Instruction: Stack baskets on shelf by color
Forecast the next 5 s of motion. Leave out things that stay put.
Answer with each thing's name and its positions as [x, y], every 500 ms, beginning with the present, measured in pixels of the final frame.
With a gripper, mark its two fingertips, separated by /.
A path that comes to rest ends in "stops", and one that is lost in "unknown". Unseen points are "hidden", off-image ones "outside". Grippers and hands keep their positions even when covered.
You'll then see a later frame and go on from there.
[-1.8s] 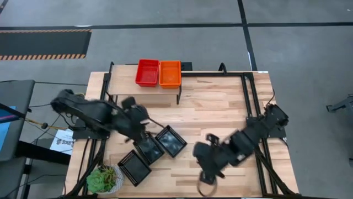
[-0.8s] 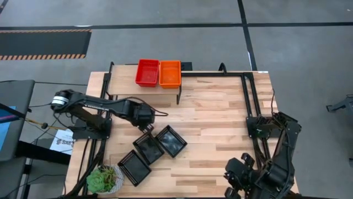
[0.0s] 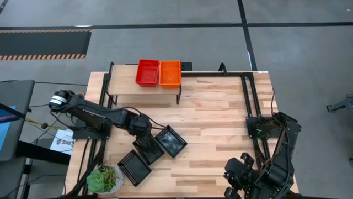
black plastic basket: [148, 148] [147, 147] [149, 148] [152, 141] [155, 88] [133, 53] [119, 51] [117, 58] [117, 64] [119, 66] [121, 67]
robot's left gripper: [141, 131]/[144, 135] [140, 135]/[142, 138] [142, 136]/[142, 137] [144, 131]/[144, 131] [149, 96]/[149, 96] [122, 59]/[122, 59] [117, 68]/[117, 68] [117, 77]/[117, 76] [115, 78]/[115, 78] [117, 81]/[117, 80] [121, 81]/[121, 81]
robot's right gripper: [224, 176]/[226, 173] [225, 176]/[226, 173] [225, 176]/[226, 173] [224, 176]/[226, 173] [223, 174]/[224, 171] [218, 169]/[220, 166] stops

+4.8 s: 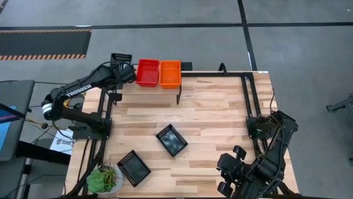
robot's left gripper: [119, 81]/[119, 81] [121, 82]/[121, 82] [121, 83]/[122, 83] [121, 82]/[121, 82] [119, 82]/[119, 82] [118, 85]/[120, 81] [120, 87]/[122, 81] [120, 77]/[124, 72] [135, 83]/[141, 84] [152, 103]/[156, 108] [162, 121]/[163, 126]

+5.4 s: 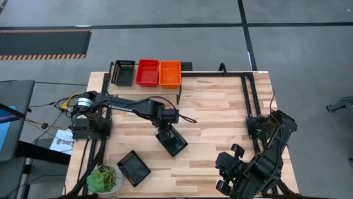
black plastic basket: [172, 140] [172, 140] [172, 140] [165, 131] [158, 122] [148, 104] [132, 74] [124, 63] [122, 65] [121, 69] [121, 71]
robot's left gripper: [165, 123]/[167, 128] [160, 124]/[163, 130] [160, 127]/[163, 133] [162, 130]/[162, 131] [160, 129]/[160, 129] [144, 82]/[144, 83] [122, 51]/[122, 51] [116, 50]/[116, 50] [116, 52]/[116, 52] [116, 52]/[116, 52] [115, 57]/[115, 57]

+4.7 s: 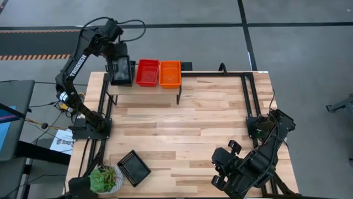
robot's left gripper: [116, 57]/[116, 57] [115, 58]/[115, 58] [115, 56]/[115, 60] [114, 52]/[116, 59] [122, 61]/[126, 68] [135, 102]/[136, 109] [136, 139]/[138, 146] [137, 166]/[138, 173] [146, 178]/[149, 184] [144, 174]/[148, 180] [141, 176]/[144, 182]
robot's right gripper: [213, 162]/[214, 159] [213, 162]/[214, 159] [213, 162]/[214, 159] [213, 162]/[214, 159] [211, 160]/[213, 157] [207, 153]/[208, 150] [204, 147]/[205, 144] [203, 143]/[203, 140] [218, 122]/[218, 118] [226, 116]/[226, 113] [227, 125]/[227, 121]

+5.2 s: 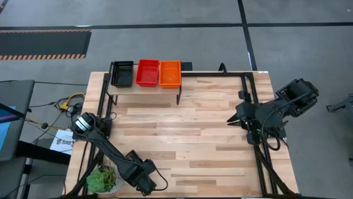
black plastic basket: [134, 168] [136, 166] [157, 161] [146, 117] [136, 72] [120, 51] [121, 60] [122, 66] stops
robot's left gripper: [142, 174]/[145, 181] [145, 178]/[145, 178] [162, 174]/[162, 174] [171, 112]/[171, 112] [156, 67]/[156, 67] [123, 67]/[123, 67] [121, 76]/[121, 76] [122, 79]/[122, 79] stops
robot's right gripper: [228, 126]/[227, 122] [228, 126]/[227, 122] [230, 124]/[229, 121] [234, 120]/[233, 116] [231, 113]/[231, 109] [228, 102]/[228, 99] [227, 96]/[227, 93] stops

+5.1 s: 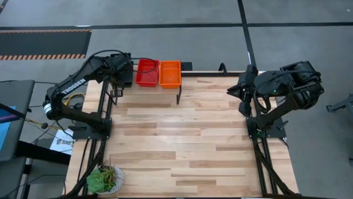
black plastic basket: [121, 67] [122, 67] [124, 72] [125, 72] stops
robot's left gripper: [122, 80]/[122, 80] [122, 80]/[122, 80] [123, 84]/[123, 84] [125, 85]/[125, 85] [124, 84]/[124, 84] [125, 83]/[124, 85] [125, 74]/[125, 80] [127, 76]/[127, 83] [125, 71]/[128, 76] [129, 82]/[130, 82] [130, 82]/[130, 83]

